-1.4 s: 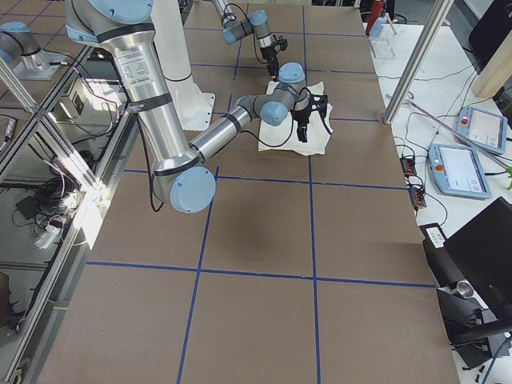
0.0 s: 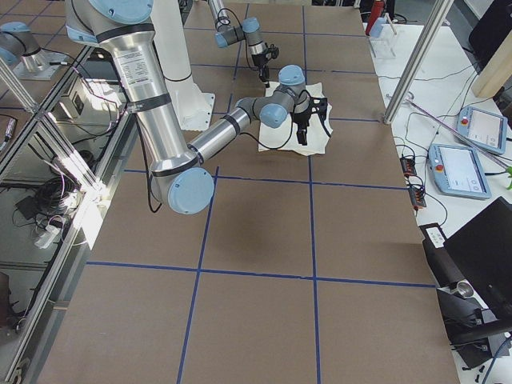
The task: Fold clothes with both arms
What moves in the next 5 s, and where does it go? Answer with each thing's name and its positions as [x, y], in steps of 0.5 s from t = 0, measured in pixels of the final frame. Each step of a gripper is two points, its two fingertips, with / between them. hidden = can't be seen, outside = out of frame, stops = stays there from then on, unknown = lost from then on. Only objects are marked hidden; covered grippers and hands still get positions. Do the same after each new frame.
cream cloth garment: [294, 119] [308, 114] [321, 109] [328, 107] [328, 107] [328, 107] [328, 107] [328, 107] [328, 107] [324, 109] [309, 114]
robot's left gripper: [269, 88]/[269, 88] [292, 77]/[291, 78] [333, 78]/[333, 78] [349, 74]/[349, 77] [341, 61]/[337, 69] [339, 60]/[334, 68] [337, 62]/[333, 70] [336, 64]/[331, 72] [335, 64]/[330, 72] [333, 66]/[329, 74] [332, 67]/[328, 76]
robot's right gripper: [307, 127]/[305, 145] [307, 127]/[305, 145] [307, 127]/[305, 144] [308, 124]/[306, 141] [315, 113]/[310, 127] [309, 112]/[306, 122] [300, 118]/[297, 126] [296, 122]/[293, 129] [294, 127]/[294, 128] [293, 126]/[293, 127] [270, 128]/[270, 128]

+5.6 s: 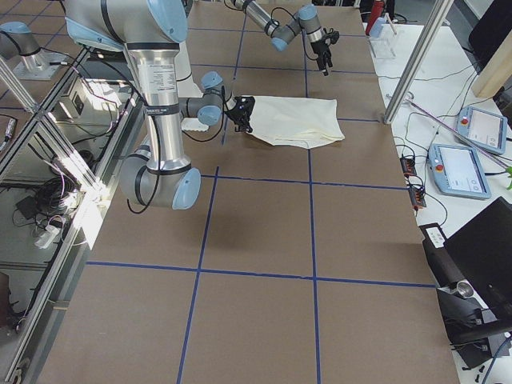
robot's left gripper: [331, 68]/[326, 76] [322, 67]/[318, 74] [288, 67]/[286, 69] [257, 77]/[260, 78] [246, 92]/[249, 92] [246, 96]/[248, 97] stops
robot's right gripper: [251, 131]/[251, 132] [249, 119]/[245, 130] [246, 114]/[241, 132] [247, 114]/[241, 132] [247, 114]/[242, 132] [247, 114]/[242, 132] [247, 114]/[242, 133] [247, 114]/[242, 133] [251, 114]/[243, 130] [259, 119]/[250, 134] [262, 128]/[253, 141]

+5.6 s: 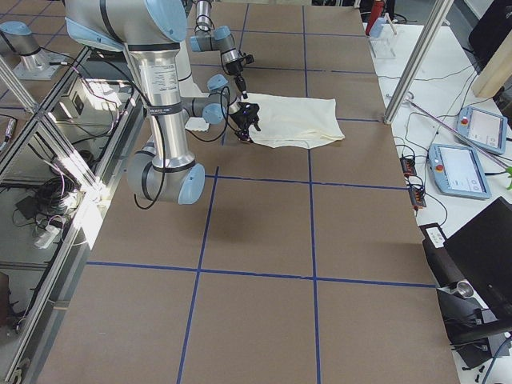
cream cloth garment: [290, 121] [290, 121] [290, 121] [289, 120] [288, 120] [278, 112] [260, 100] [260, 103] [261, 107] [262, 110] [265, 112]
robot's left gripper: [246, 99]/[246, 100] [246, 99]/[246, 99] [246, 99]/[246, 99] [246, 99]/[246, 100] [246, 98]/[246, 98] [241, 77]/[241, 77] [230, 54]/[230, 53] [240, 62]/[240, 62] [260, 71]/[260, 71] [268, 79]/[268, 80] [268, 82]/[269, 83]
robot's right gripper: [259, 132]/[252, 142] [258, 132]/[252, 142] [257, 133]/[251, 143] [256, 135]/[253, 140] [255, 134]/[255, 134] [250, 116]/[250, 117] [226, 97]/[226, 97] [242, 102]/[242, 102] [266, 113]/[265, 113] [280, 124]/[280, 125] [282, 125]/[280, 128]

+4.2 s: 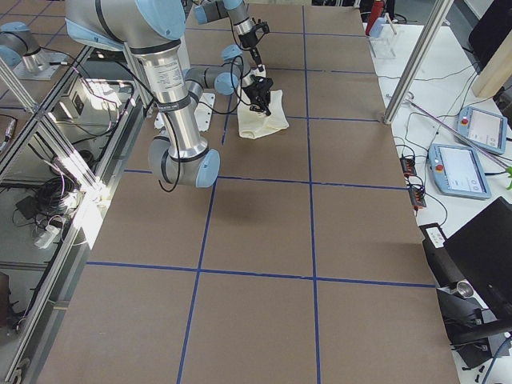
robot's left gripper: [265, 74]/[265, 75] [268, 82]/[269, 82] [269, 78]/[269, 82] [272, 66]/[270, 73] [273, 65]/[271, 72] [273, 65]/[270, 72] [272, 66]/[270, 72] [272, 75]/[269, 80] [273, 82]/[266, 85] [264, 87]/[256, 89] [252, 93]/[244, 94]
robot's right gripper: [275, 119]/[275, 119] [281, 127]/[281, 127] [285, 115]/[280, 123] [275, 95]/[269, 109] [272, 110]/[268, 122] [281, 118]/[278, 130] [299, 118]/[295, 130] [315, 112]/[312, 125] [313, 112]/[310, 126] stops

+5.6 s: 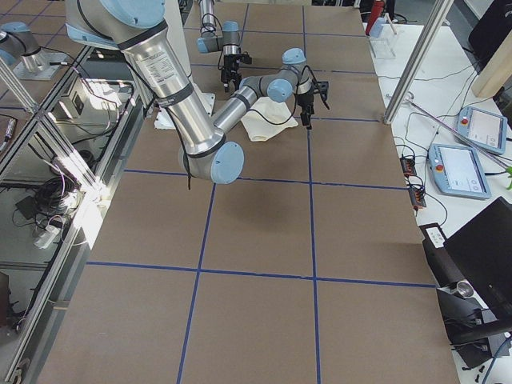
robot's left gripper: [237, 95]/[228, 94] [234, 88]/[224, 85] [243, 89]/[241, 85] [244, 98]/[244, 94] [244, 98]/[245, 96] [244, 98]/[245, 95] [259, 88]/[259, 86] [277, 72]/[274, 70] stops
robot's right gripper: [312, 115]/[310, 129] [312, 115]/[310, 129] [312, 114]/[310, 128] [312, 114]/[310, 128] [312, 114]/[310, 128] [312, 115]/[310, 129] [308, 109]/[305, 123] [289, 107]/[286, 117] [287, 114]/[284, 122] [288, 121]/[288, 121] [292, 124]/[292, 124]

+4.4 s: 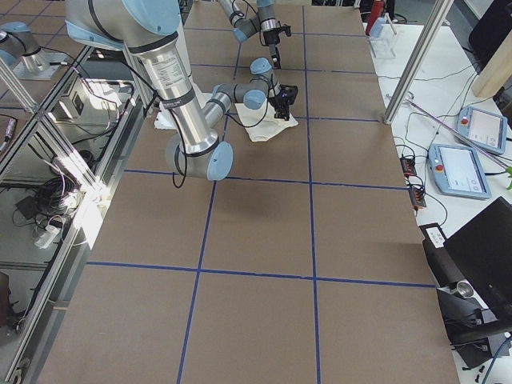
robot's left gripper: [279, 70]/[277, 68] [279, 70]/[277, 69] [281, 72]/[279, 71] [285, 82]/[286, 82] [279, 89]/[279, 90] [278, 92]/[279, 92] [279, 90]/[279, 90] [283, 84]/[282, 84] [284, 81]/[284, 82] [293, 56]/[288, 62] [309, 16]/[300, 26]
robot's right gripper: [288, 119]/[287, 122] [291, 124]/[291, 124] [301, 116]/[299, 122] [313, 104]/[309, 119] [314, 106]/[309, 120] [313, 107]/[308, 122] [313, 108]/[309, 123] [312, 110]/[308, 125] [312, 111]/[308, 126] [317, 115]/[315, 129] [333, 149]/[338, 165]

